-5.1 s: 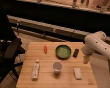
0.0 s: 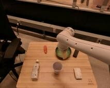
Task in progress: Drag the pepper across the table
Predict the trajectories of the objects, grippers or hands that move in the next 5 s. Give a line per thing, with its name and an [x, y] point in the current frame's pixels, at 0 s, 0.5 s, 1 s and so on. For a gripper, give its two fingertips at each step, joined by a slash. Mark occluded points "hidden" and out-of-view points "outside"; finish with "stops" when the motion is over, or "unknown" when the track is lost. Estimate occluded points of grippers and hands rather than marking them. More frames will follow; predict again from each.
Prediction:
robot's right gripper: [64, 58]/[58, 47] [61, 57]/[54, 47] [58, 56]/[52, 46] [57, 56]/[50, 46] [54, 55]/[48, 45] [52, 55]/[46, 45] [50, 54]/[45, 45] [49, 54]/[43, 45] [48, 54]/[42, 45] [47, 54]/[42, 46] [49, 54]/[43, 46]

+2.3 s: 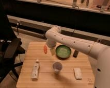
robot's right gripper: [53, 55]/[47, 45] [51, 54]/[46, 45] [49, 54]/[44, 45] [48, 54]/[43, 45] [47, 54]/[42, 45] [48, 54]/[42, 46] [51, 53]/[43, 47] [52, 52]/[44, 45] [50, 49]/[43, 42] [50, 51]/[42, 45] [49, 50]/[41, 44]

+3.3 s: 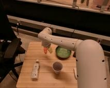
robot's right gripper: [51, 53]/[44, 46] [51, 50]/[43, 43] [49, 50]/[41, 44] [49, 50]/[42, 44] [50, 51]/[42, 45] [49, 51]/[42, 45] [49, 52]/[42, 46] [49, 52]/[42, 46] [49, 52]/[42, 47] stops

